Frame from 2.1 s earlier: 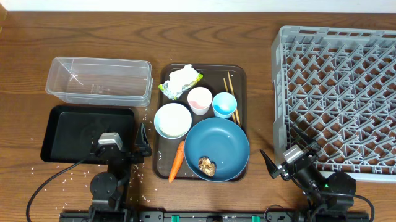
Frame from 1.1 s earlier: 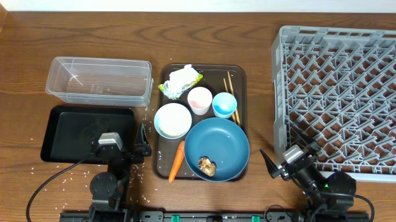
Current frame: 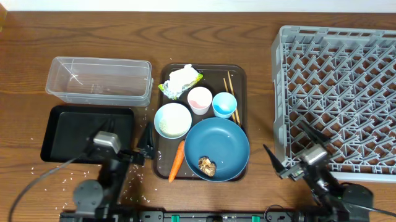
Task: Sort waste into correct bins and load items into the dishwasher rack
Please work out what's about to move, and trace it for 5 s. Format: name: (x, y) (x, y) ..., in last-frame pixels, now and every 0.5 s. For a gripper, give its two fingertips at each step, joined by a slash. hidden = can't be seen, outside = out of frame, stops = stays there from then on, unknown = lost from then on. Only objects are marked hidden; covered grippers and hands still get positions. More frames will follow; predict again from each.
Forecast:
pink cup: (200, 101) (200, 101) (200, 101) (200, 101) (200, 102) (200, 103) (206, 104) (212, 105) (215, 106) (239, 102) (301, 89)
robot's left gripper: (115, 116)/(149, 123) (117, 97)/(152, 97) (146, 91)/(176, 91) (173, 93)/(199, 97) (187, 100)/(199, 103) (191, 101)/(192, 101) (173, 82)/(174, 82) (202, 92)/(202, 92) (208, 102)/(208, 102) (205, 92)/(209, 99) (191, 76)/(205, 83)
robot's right gripper: (266, 144)/(298, 121) (274, 114)/(303, 98) (267, 104)/(292, 98) (269, 104)/(293, 102) (269, 108)/(294, 107) (271, 108)/(297, 108) (271, 106)/(298, 106) (247, 120)/(251, 95) (225, 127)/(227, 95) (222, 123)/(224, 102) (302, 100)/(318, 98)

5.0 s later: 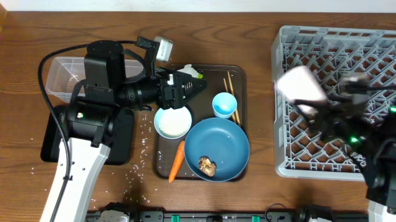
pink cup: (301, 89) (369, 113) (356, 136) (352, 140) (351, 142) (351, 142) (351, 142) (351, 142) hidden hidden hidden
light blue cup: (225, 105) (225, 105) (225, 105) (225, 105) (223, 105) (219, 104) (201, 99) (209, 97) (210, 103) (212, 102) (241, 99)
robot's left gripper: (191, 76)/(205, 83) (190, 79)/(204, 85) (189, 82)/(204, 87) (187, 90)/(207, 95) (197, 96)/(217, 102) (206, 102)/(213, 104) (190, 96)/(191, 96) (198, 94)/(198, 94) (202, 98)/(202, 99) (202, 98)/(202, 98) (198, 84)/(203, 91)
robot's right gripper: (302, 100)/(318, 98) (362, 120)/(377, 133) (352, 131)/(368, 148) (347, 99)/(364, 118) (318, 91)/(338, 105) (319, 91)/(340, 105) (317, 94)/(339, 107) (258, 97)/(272, 87) (215, 126)/(219, 98) (214, 120)/(217, 101) (252, 105)/(266, 95)

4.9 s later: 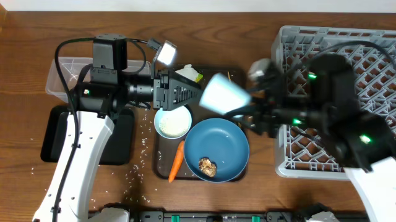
light blue cup: (225, 96) (307, 111) (389, 126) (395, 136) (387, 141) (385, 141) (385, 141) hidden hidden hidden hidden
robot's left gripper: (199, 87)/(203, 94) (196, 83)/(203, 89) (196, 83)/(203, 89) (196, 85)/(203, 90) (196, 85)/(203, 90) (184, 92)/(196, 93) (149, 94)/(169, 95) (151, 91)/(171, 92) (161, 82)/(180, 84) (170, 81)/(186, 83) (177, 87)/(179, 87)
robot's right gripper: (233, 110)/(243, 97) (337, 109)/(354, 118) (387, 123)/outside outside (394, 118)/outside (361, 83)/(378, 99) (294, 87)/(318, 86) (279, 97)/(304, 94) (270, 97)/(294, 93) stops

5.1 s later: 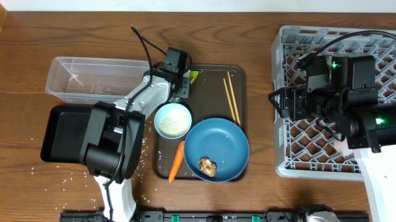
crumpled white napkin: (179, 78) hidden hidden hidden (132, 88) (132, 88) hidden (134, 87) (134, 87) hidden (134, 87)
yellow-green foil wrapper: (182, 86) (185, 90) (186, 91) (186, 91) (187, 89) (173, 77) hidden hidden (128, 88) stops
robot's left gripper: (177, 87)/(179, 87) (170, 76)/(171, 76) (122, 73)/(137, 70) (159, 79)/(179, 80) (171, 93)/(176, 94) (169, 78)/(169, 78) (118, 81)/(119, 80) (122, 91)/(126, 74) (124, 101)/(149, 89) (143, 132)/(169, 132) (167, 152)/(171, 152)

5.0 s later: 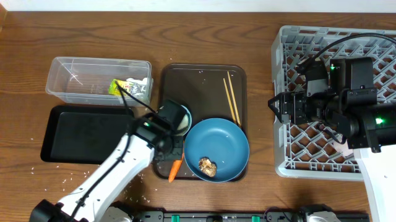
light blue bowl of rice: (173, 121) (173, 121) (173, 121) (173, 121) (174, 118) (174, 112) (174, 109) stops
robot's left gripper: (168, 152)/(173, 153) (183, 151)/(185, 151) (185, 156)/(188, 156) (170, 152)/(173, 152) (171, 144)/(173, 144) (167, 130)/(169, 130) (169, 141)/(175, 142) (170, 156)/(189, 162) (169, 162)/(186, 168) (169, 164)/(186, 169) (170, 161)/(187, 166)

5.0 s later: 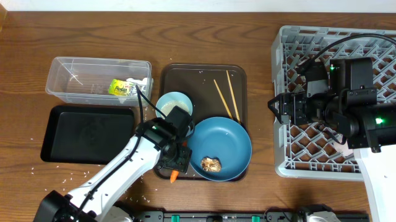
orange carrot: (179, 162) (179, 162) (177, 162) (168, 167) (143, 161) (100, 148) (102, 154) (101, 153) stops
robot's left gripper: (170, 161)/(187, 166) (170, 164)/(187, 168) (174, 166)/(184, 168) (170, 174)/(175, 174) (144, 162)/(149, 160) (96, 146)/(100, 140) (93, 153)/(106, 138) (134, 121)/(153, 119) (161, 115)/(180, 117) (169, 131)/(188, 135) (180, 149)/(195, 153)
robot's right gripper: (270, 104)/(297, 100) (270, 104)/(297, 100) (270, 104)/(297, 100) (271, 104)/(298, 100) (271, 104)/(298, 100) (271, 105)/(298, 101) (271, 105)/(298, 101) (262, 94)/(285, 91) (266, 101)/(292, 100) (268, 101)/(295, 100) (268, 101)/(296, 100)

